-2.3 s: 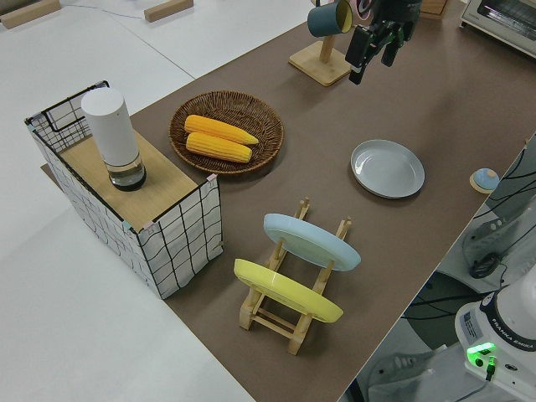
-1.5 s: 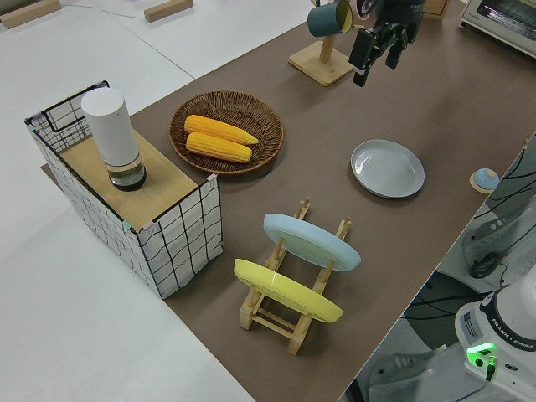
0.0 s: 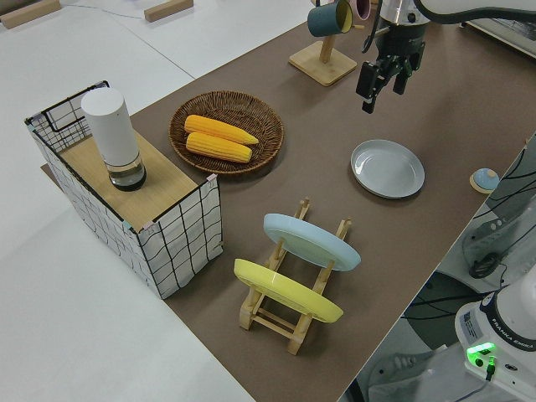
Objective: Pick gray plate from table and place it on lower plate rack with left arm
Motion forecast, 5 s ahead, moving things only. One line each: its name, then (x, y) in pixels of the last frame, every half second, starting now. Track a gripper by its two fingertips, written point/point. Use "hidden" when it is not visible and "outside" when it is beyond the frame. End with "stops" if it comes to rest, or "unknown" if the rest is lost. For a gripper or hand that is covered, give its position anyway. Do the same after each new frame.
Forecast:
gray plate: (388, 168) (388, 168) (388, 168) (388, 168) (388, 168) (388, 168) (388, 167) (389, 163) (390, 160) (391, 157) (393, 150)
black robot gripper: (368, 111)/(399, 91) (364, 132)/(394, 113) (361, 154)/(390, 135) (358, 175)/(386, 156) (352, 183)/(378, 165) (354, 183)/(374, 170) (357, 182)/(370, 173) (360, 178)/(367, 173) (364, 173)/(367, 171) (369, 167)/(372, 165) (374, 157)/(377, 154)

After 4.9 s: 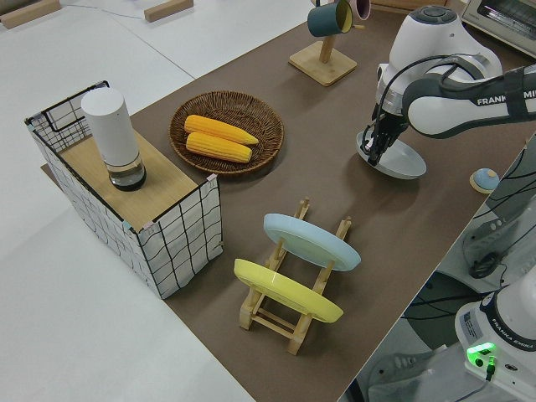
gray plate: (391, 155) (398, 136) (405, 116) (390, 121) (378, 136) (370, 156) (361, 176) (353, 186) (345, 191) (337, 197) (331, 204)
black robot gripper: (373, 162)/(375, 160) (379, 142)/(382, 139) (385, 121)/(389, 118) (376, 115)/(379, 113) (371, 123)/(374, 121) (369, 136)/(372, 136) (368, 150)/(370, 150) (362, 158)/(363, 159) (353, 164)/(354, 165) (348, 167)/(347, 170) (348, 155)/(347, 163)

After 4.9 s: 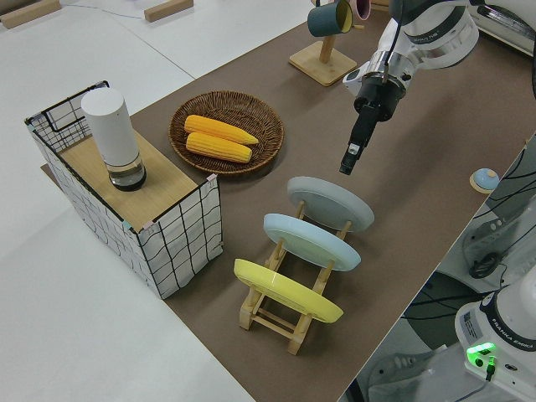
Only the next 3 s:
black robot gripper: (348, 165)/(345, 173) (351, 129)/(351, 138) (354, 93)/(356, 103) (365, 67)/(378, 66) (373, 48)/(394, 36) (368, 44)/(391, 29) (365, 42)/(389, 24)

